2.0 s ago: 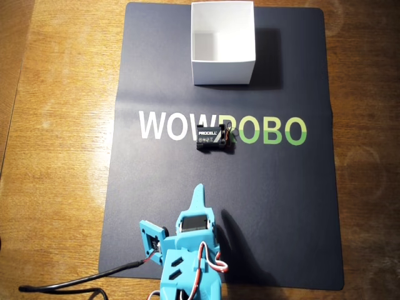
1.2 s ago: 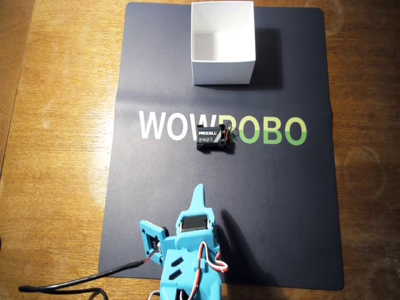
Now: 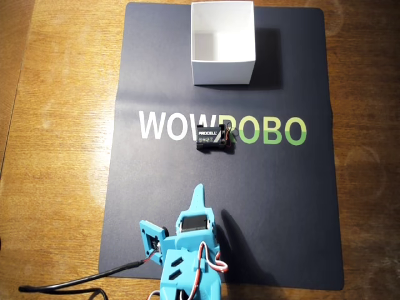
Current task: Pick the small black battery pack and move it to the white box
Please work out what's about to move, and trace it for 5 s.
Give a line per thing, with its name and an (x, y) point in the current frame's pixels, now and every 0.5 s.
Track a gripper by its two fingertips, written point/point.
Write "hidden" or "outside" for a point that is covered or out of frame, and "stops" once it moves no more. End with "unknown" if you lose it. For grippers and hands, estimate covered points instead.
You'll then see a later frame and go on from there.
blue robot gripper: (200, 184)/(200, 189) (200, 184)/(200, 189) (200, 184)/(200, 189) (200, 184)/(200, 188) (200, 182)/(200, 187) (200, 183)/(200, 188) (200, 161)/(201, 181) (202, 141)/(203, 169) (205, 127)/(205, 156) (212, 122)/(212, 151) (212, 125)/(214, 152)

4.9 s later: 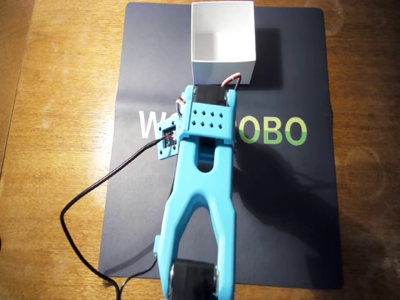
blue robot gripper: (212, 124)/(214, 152) (212, 127)/(214, 154) (213, 121)/(214, 148) (211, 122)/(212, 149) (211, 124)/(212, 148) (211, 126)/(212, 148) (211, 125)/(213, 146) (211, 123)/(213, 144) (211, 110)/(213, 130) (212, 51)/(215, 73) (218, 5)/(220, 26)

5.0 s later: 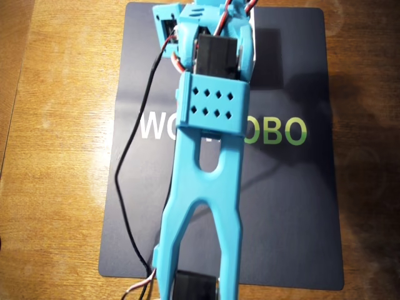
blue robot gripper: (218, 5)/(220, 26) (229, 0)/(232, 11) (234, 1)/(236, 19) (231, 9)/(235, 29) (227, 13)/(234, 33) (218, 22)/(227, 41) (216, 26)/(226, 46) (215, 16)/(227, 44) (217, 7)/(225, 38) (215, 37)/(218, 70) (211, 82)/(211, 115)

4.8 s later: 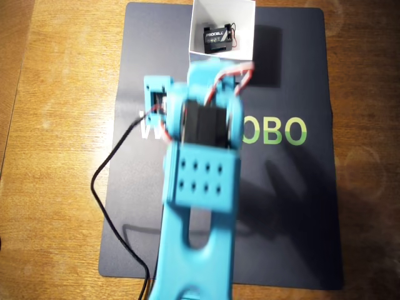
blue robot gripper: (212, 61)/(212, 94) (208, 113)/(208, 145) (205, 156)/(204, 189) (204, 170)/(203, 197) (203, 185)/(202, 205) (203, 194)/(202, 206) (203, 200)/(202, 205) stops

